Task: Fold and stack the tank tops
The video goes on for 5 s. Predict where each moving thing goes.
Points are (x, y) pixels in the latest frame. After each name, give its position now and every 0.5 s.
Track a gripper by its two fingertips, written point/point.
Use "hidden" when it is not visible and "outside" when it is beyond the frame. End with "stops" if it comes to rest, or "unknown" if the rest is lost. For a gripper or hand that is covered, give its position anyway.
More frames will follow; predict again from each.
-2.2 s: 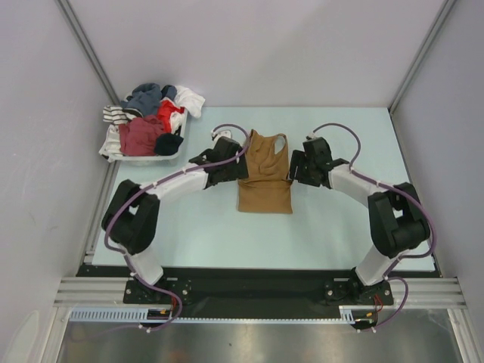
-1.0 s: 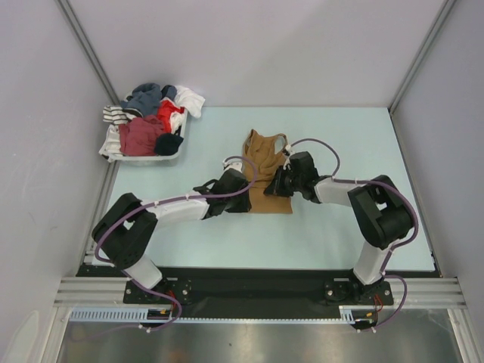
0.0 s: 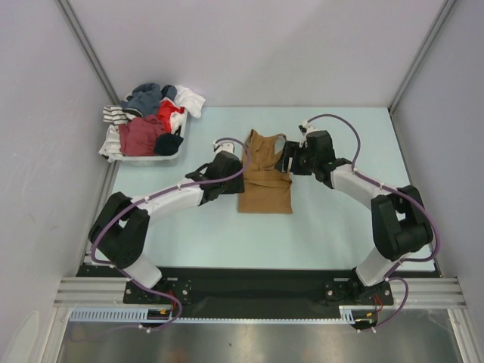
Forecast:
robot's left gripper: (228, 186)/(243, 185) (234, 168)/(249, 173) (236, 172)/(249, 177) (236, 176)/(246, 181) (230, 176)/(243, 179) (236, 176)/(245, 179) (241, 178)/(243, 178) (242, 177)/(242, 177) (242, 167)/(242, 167) (242, 164)/(242, 164) (243, 157)/(244, 157)
robot's right gripper: (276, 167)/(291, 168) (276, 180)/(291, 178) (276, 184)/(285, 181) (280, 180)/(284, 179) (282, 179)/(288, 178) (285, 178)/(289, 177) (286, 178)/(289, 178) (287, 177)/(287, 177) (284, 166)/(284, 166) (286, 164)/(286, 164) (287, 159)/(288, 159)

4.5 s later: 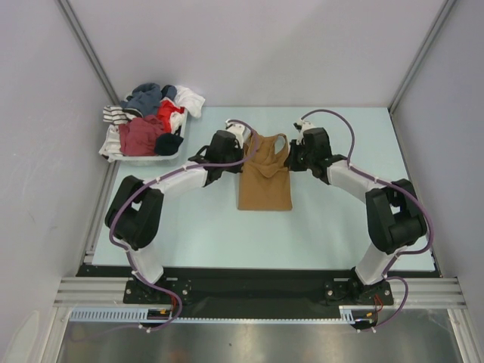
brown tank top: (265, 172) (265, 172) (265, 171) (265, 171) (266, 172) (267, 176) (269, 181) (270, 185) (270, 185) (270, 185) (271, 190)
robot's left gripper: (243, 164)/(243, 164) (243, 156)/(245, 157) (229, 161)/(246, 165) (231, 198)/(247, 201) (234, 204)/(246, 205) (239, 208)/(239, 208) (239, 216)/(239, 216) (234, 223)/(243, 225) (238, 217)/(247, 220) (241, 221)/(246, 222) (242, 220)/(242, 220)
robot's right gripper: (286, 163)/(286, 163) (287, 159)/(288, 159) (289, 167)/(303, 169) (288, 201)/(300, 203) (286, 203)/(292, 205) (288, 205)/(288, 205) (293, 214)/(293, 214) (292, 223)/(300, 224) (292, 223)/(299, 224) (292, 222)/(294, 222) (295, 222)/(295, 222)

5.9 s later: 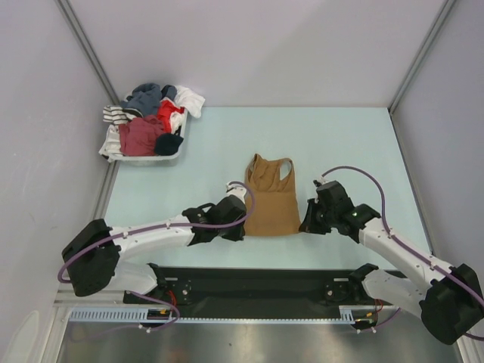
brown tank top: (271, 198) (272, 190) (272, 187) (271, 184) (270, 180) (270, 176) stops
robot's left gripper: (243, 233)/(243, 233) (243, 214)/(243, 214) (245, 192)/(245, 192) (244, 177)/(244, 177) (246, 164)/(246, 164) (247, 161)/(247, 161) (249, 157)/(249, 157) (244, 157)/(254, 156) (232, 155)/(247, 154) (249, 156)/(258, 156) (256, 162)/(261, 161)
robot's right gripper: (300, 229)/(300, 229) (301, 207)/(301, 207) (301, 185)/(301, 185) (296, 168)/(296, 168) (296, 160)/(296, 160) (293, 155)/(293, 155) (291, 151)/(291, 151) (289, 149)/(292, 150) (290, 153)/(299, 158) (283, 146)/(283, 146) (273, 163)/(273, 163)

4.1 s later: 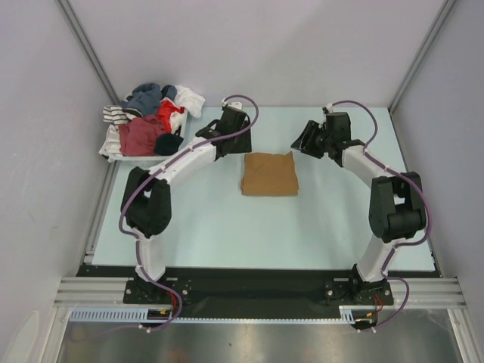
robot's left gripper: (232, 148)/(248, 147) (254, 160)/(262, 160) (252, 162)/(256, 160) (234, 152)/(246, 149) (221, 155)/(234, 152) (217, 163)/(230, 160) (212, 165)/(226, 163) (209, 165)/(222, 163) (204, 168)/(217, 166) (207, 174)/(220, 172) (205, 181)/(219, 180)
robot's right gripper: (292, 146)/(301, 150) (277, 151)/(277, 151) (274, 162)/(274, 162) (270, 152)/(270, 152) (257, 187)/(257, 187) (255, 180)/(255, 180) (255, 193)/(255, 193) (251, 173)/(251, 173) (249, 172)/(249, 172) (254, 157)/(260, 162) (288, 163)/(301, 168)

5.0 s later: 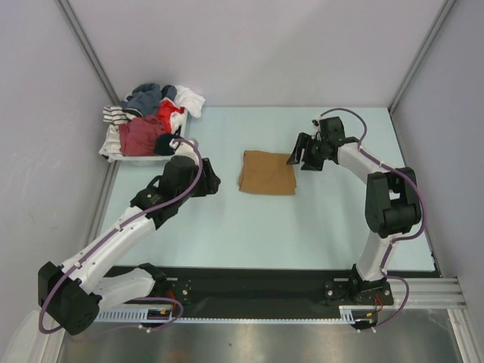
brown tank top: (268, 173) (268, 173) (273, 173) (311, 174) (351, 179) (371, 187) (379, 192) (382, 194) stops
dark red tank top: (141, 136) (141, 136) (141, 136) (141, 136) (141, 136) (141, 136) (137, 137) (129, 139) (126, 137) (205, 153) (261, 199)
robot's left gripper: (205, 181)/(219, 180) (151, 143)/(168, 134) (143, 149)/(158, 142) (138, 142)/(149, 128) (128, 139)/(137, 124) (133, 136)/(137, 131) (132, 130)/(132, 130) (113, 115)/(113, 115) (99, 104)/(99, 104) (201, 118)/(201, 118) (211, 154)/(240, 147)
robot's right gripper: (288, 163)/(301, 168) (283, 175)/(296, 178) (290, 176)/(290, 176) (332, 179)/(332, 179) (371, 192)/(371, 192) (384, 205)/(384, 205) (396, 210)/(396, 218) (412, 192)/(415, 218) (396, 179)/(403, 204) (340, 164)/(357, 178) (335, 166)/(352, 177)

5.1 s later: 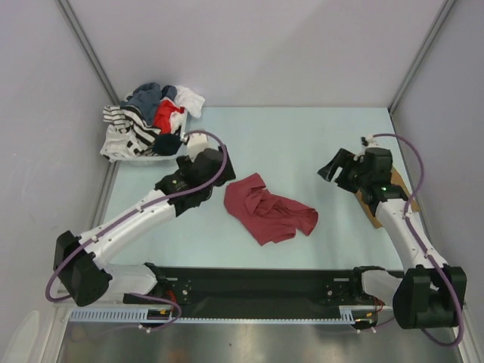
dark red tank top: (268, 211) (268, 211) (268, 211) (268, 211) (268, 206) (261, 190) (214, 183) (192, 189) (189, 192) (239, 183) (258, 183)
robot's left gripper: (202, 173)/(229, 166) (215, 194)/(240, 193) (231, 200)/(255, 204) (246, 203)/(262, 206) (231, 181)/(231, 181) (202, 156)/(202, 156) (157, 139)/(157, 139) (126, 118)/(126, 118) (101, 129)/(101, 129) (228, 95)/(228, 95) (270, 120)/(272, 120)
robot's right gripper: (320, 172)/(335, 179) (288, 203)/(300, 203) (307, 216)/(320, 220) (310, 221)/(319, 224) (324, 190)/(324, 190) (335, 167)/(335, 167) (307, 168)/(307, 168) (278, 174)/(278, 174) (261, 195)/(261, 195) (309, 166)/(309, 166) (330, 173)/(330, 173)

